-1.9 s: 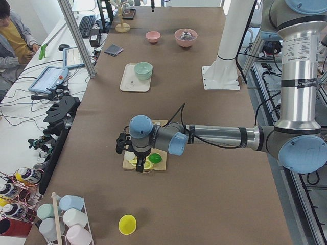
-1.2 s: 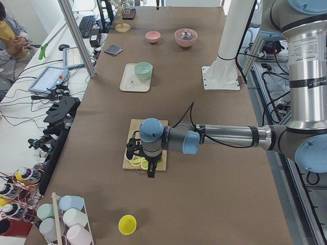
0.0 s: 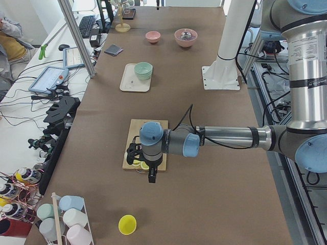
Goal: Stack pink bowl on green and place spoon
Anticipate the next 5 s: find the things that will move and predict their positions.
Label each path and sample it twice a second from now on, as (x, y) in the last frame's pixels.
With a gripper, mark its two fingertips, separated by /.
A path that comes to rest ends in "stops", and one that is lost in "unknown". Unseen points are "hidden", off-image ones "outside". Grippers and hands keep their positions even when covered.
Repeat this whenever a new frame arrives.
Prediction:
small pink bowl: (153, 37) (153, 37) (153, 37) (153, 37) (153, 37) (149, 38) (144, 47) (140, 58) (141, 62) (142, 65) (143, 67)
left gripper: (152, 183)/(152, 180) (151, 182)/(151, 179) (148, 180)/(148, 178) (146, 179)/(146, 176) (144, 176)/(144, 174) (141, 169)/(141, 166) (141, 155)/(142, 152) (143, 139)/(143, 136) (145, 137)/(144, 133) (147, 137)/(146, 133) (149, 137)/(147, 132)
right gripper: (157, 10)/(158, 9) (157, 16)/(158, 15) (155, 28)/(156, 26) (154, 34)/(155, 33) (153, 36)/(154, 34) (150, 36)/(151, 35) (147, 45)/(148, 43) (145, 56)/(146, 54) (144, 59)/(146, 58) (143, 61)/(146, 59) (143, 63)/(147, 61)

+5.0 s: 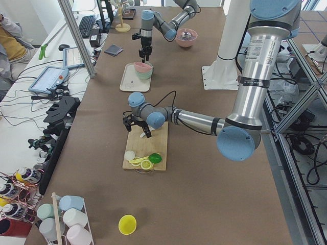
white spoon: (150, 129) (151, 127) hidden hidden (141, 86) (139, 67) (138, 65) (136, 63) (139, 62) (143, 63) (146, 63)
wooden cutting board with food: (146, 145) (145, 140) stops
left gripper: (149, 137)/(147, 133) (149, 132)/(148, 129) (148, 124)/(147, 122) (145, 110)/(144, 108) (141, 88)/(141, 86) (140, 69)/(140, 67) (139, 67)/(140, 66) (139, 66)/(140, 64) (137, 88)/(138, 87) (134, 116)/(136, 114) (135, 144)/(136, 141)
right gripper: (143, 63)/(147, 61) (142, 62)/(148, 59) (142, 61)/(149, 58) (143, 55)/(150, 53) (144, 46)/(150, 43) (146, 37)/(150, 34) (146, 36)/(150, 33) (147, 36)/(150, 32) (149, 31)/(151, 28) (151, 24)/(152, 23) (153, 19)/(154, 18)

